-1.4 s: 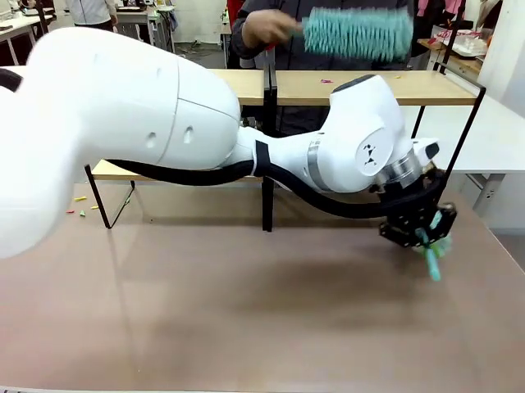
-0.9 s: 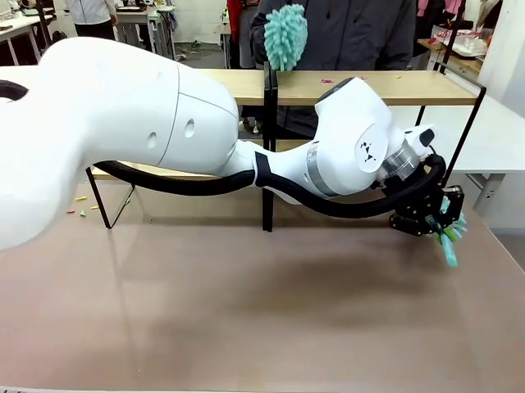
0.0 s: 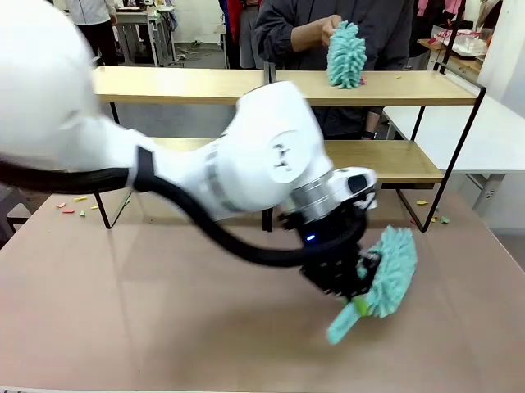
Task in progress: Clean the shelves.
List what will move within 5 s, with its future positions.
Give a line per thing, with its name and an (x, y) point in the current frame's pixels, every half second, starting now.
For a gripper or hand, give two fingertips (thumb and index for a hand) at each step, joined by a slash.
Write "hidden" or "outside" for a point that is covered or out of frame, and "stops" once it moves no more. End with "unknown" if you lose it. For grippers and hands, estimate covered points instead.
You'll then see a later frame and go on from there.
teal microfiber duster: (380, 281) (299, 265) (285, 269) (284, 262) (263, 240) (216, 239) (169, 238) (88, 233) (30, 192) (11, 129) (6, 92)
teal microfiber duster: (345, 52) (377, 53) (399, 54) (419, 55) (423, 54) hidden hidden hidden hidden hidden (236, 172)
small pink scrap: (361, 81) hidden hidden hidden (438, 226) stops
small yellow scrap: (398, 77) hidden hidden hidden (436, 218) stops
hand on the left: (339, 21)/(335, 35) (363, 27)/(358, 39) (381, 31)/(376, 43) (393, 32)/(389, 44) (379, 41)/(376, 53) (318, 87)/(315, 97) (257, 133)/(254, 140) (236, 146)/(233, 154) (234, 151)/(231, 161) (235, 149)/(232, 158) (240, 145)/(236, 154)
robot's left gripper: (369, 306)/(362, 306) (272, 304)/(267, 304) (251, 307)/(246, 306) (257, 305)/(251, 304) (219, 273)/(214, 273) (159, 263)/(155, 263) (99, 278)/(98, 279) outside outside outside outside
robot's right gripper: outside outside outside outside outside outside outside (518, 165)/(521, 144) (511, 183)/(516, 153) (522, 183)/outside (518, 185)/(523, 153)

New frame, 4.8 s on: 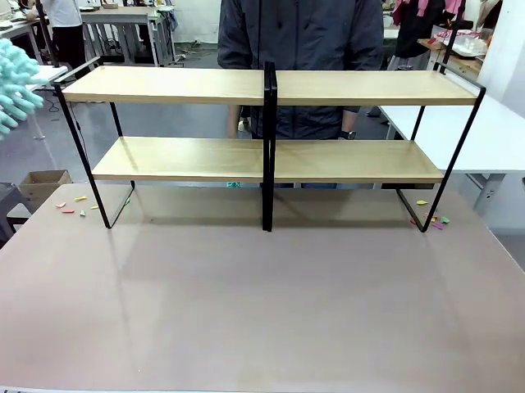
teal microfiber duster: (4, 90) (8, 95) (19, 158) (37, 264) (86, 319) (100, 317) (125, 305) (131, 286) (134, 288) stops
teal microfiber duster: (233, 172) (241, 173) (251, 173) (257, 174) stops
hand on the left: (236, 146)/(233, 155) (244, 143)/(241, 152) (251, 144)/(248, 153) (256, 145)/(253, 154) (256, 145)/(253, 154) (258, 146)/(254, 155) stops
robot's left gripper: outside outside outside outside outside outside (34, 321)/(46, 321) (42, 285)/(55, 285) outside outside/(12, 184) outside/(6, 182)
robot's right gripper: (517, 185)/(521, 153) (519, 185)/(523, 153) (519, 186)/(523, 154) (496, 205)/(507, 163) (476, 238)/(484, 193) (485, 230)/(494, 185) (484, 231)/(494, 185) (484, 231)/(493, 185) (484, 233)/(495, 187) (491, 224)/(509, 174) (487, 227)/(502, 178)

